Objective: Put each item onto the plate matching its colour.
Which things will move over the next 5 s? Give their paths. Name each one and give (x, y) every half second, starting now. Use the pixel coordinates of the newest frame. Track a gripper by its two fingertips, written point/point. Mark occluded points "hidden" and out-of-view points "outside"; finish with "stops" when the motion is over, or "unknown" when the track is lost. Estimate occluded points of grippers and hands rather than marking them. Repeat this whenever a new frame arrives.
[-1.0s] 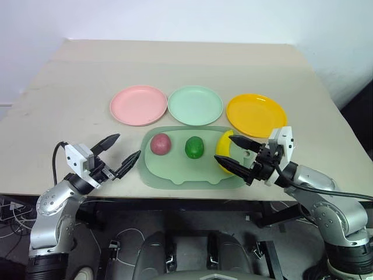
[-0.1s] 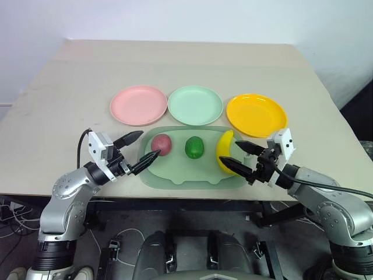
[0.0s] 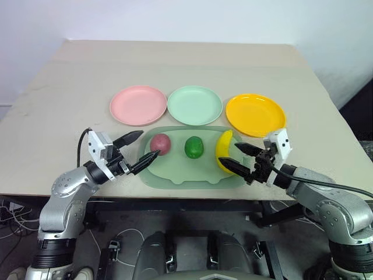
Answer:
yellow banana: (224, 152) (224, 152) (226, 146) (236, 119) (246, 107) (247, 113) (246, 114) stops
green lime: (194, 148) (194, 148) (194, 148) (194, 148) (192, 147) (190, 147) (189, 147) (188, 146) (183, 145) (180, 148) (184, 118)
left gripper: (143, 131)/(160, 150) (143, 134)/(159, 153) (142, 135)/(157, 155) (139, 135)/(155, 155) (137, 136)/(154, 155) (136, 138)/(154, 157) (135, 137)/(153, 156) (135, 135)/(153, 154) stops
right gripper: (234, 144)/(218, 158) (231, 150)/(214, 162) (232, 150)/(217, 159) (242, 127)/(228, 134) (252, 114)/(237, 119) (247, 115)/(231, 121) (233, 112)/(215, 120) (202, 136)/(185, 141) (192, 143)/(174, 150) (189, 142)/(173, 150) (194, 113)/(178, 121)

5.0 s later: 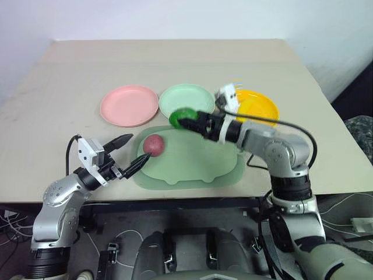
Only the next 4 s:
green lime: (184, 118) (189, 105) (192, 113) (195, 114) (195, 114) (195, 114) (196, 114) (198, 114) (199, 114)
reddish-pink round fruit: (154, 145) (154, 145) (153, 145) (156, 145) (156, 145) (155, 144) (137, 127) (132, 117) (131, 113)
left gripper: (133, 134)/(151, 153) (131, 135)/(149, 153) (131, 131)/(151, 149) (135, 128)/(156, 143) (148, 127)/(166, 141) (152, 135)/(170, 146) (132, 120)/(153, 128) (127, 112)/(146, 118) (126, 108)/(145, 113)
right gripper: (194, 113)/(178, 121) (196, 101)/(182, 106) (197, 108)/(181, 115) (198, 118)/(181, 132) (212, 129)/(195, 144) (219, 129)/(202, 142) (214, 129)/(199, 149) (208, 133)/(194, 155) (206, 135)/(192, 156)

